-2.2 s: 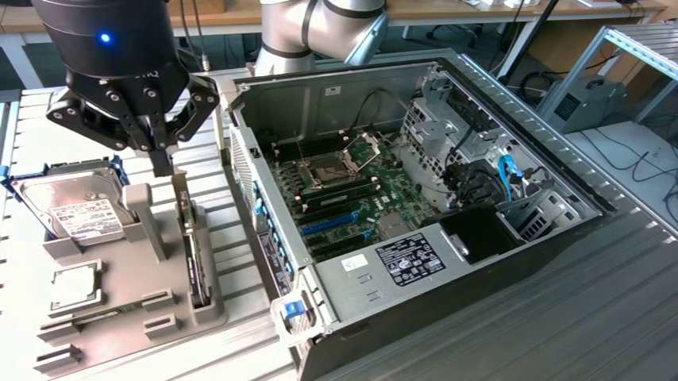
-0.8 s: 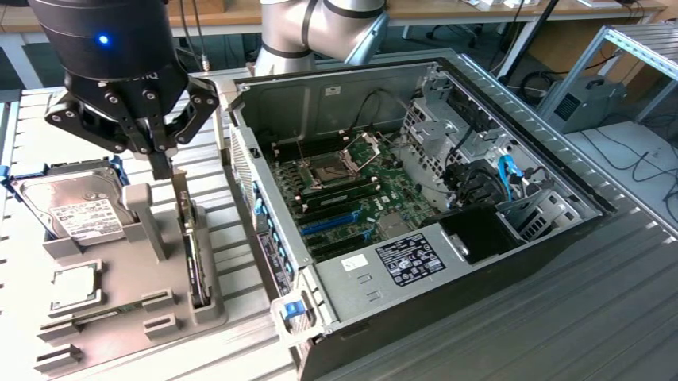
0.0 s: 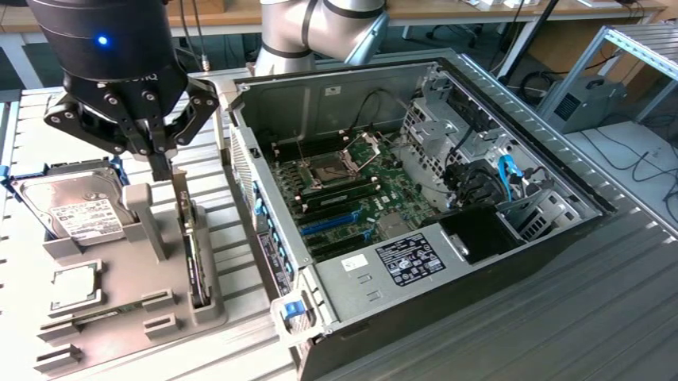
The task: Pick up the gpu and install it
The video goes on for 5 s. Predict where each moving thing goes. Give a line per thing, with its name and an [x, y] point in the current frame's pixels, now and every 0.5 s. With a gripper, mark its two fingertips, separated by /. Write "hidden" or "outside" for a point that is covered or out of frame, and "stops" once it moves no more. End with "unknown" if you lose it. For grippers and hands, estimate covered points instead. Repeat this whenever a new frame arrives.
gripper: [166, 176]/[165, 176] [166, 176]/[165, 177] [166, 177]/[165, 177] [166, 178]/[165, 178] [166, 179]/[165, 179] [165, 180]/[165, 180] [165, 182]/[164, 183] [164, 185]/[163, 185] [162, 190]/[161, 190] [161, 195]/[161, 196] [161, 203]/[160, 203]

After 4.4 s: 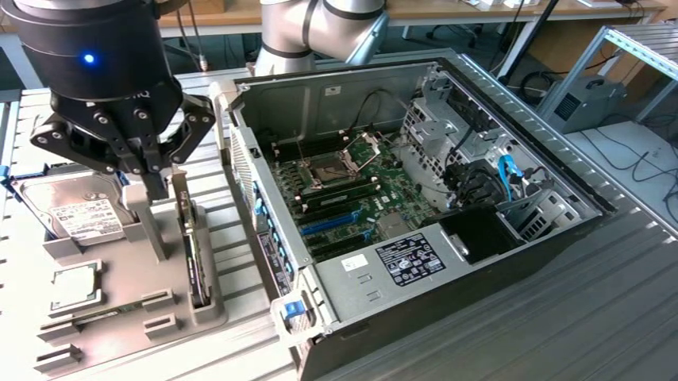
gripper: [161, 194]/[161, 194] [161, 201]/[160, 201] [161, 208]/[160, 208] [161, 208]/[160, 209] [161, 208]/[160, 209] [163, 208]/[158, 209] [178, 204]/[141, 212] [181, 202]/[137, 211] stops

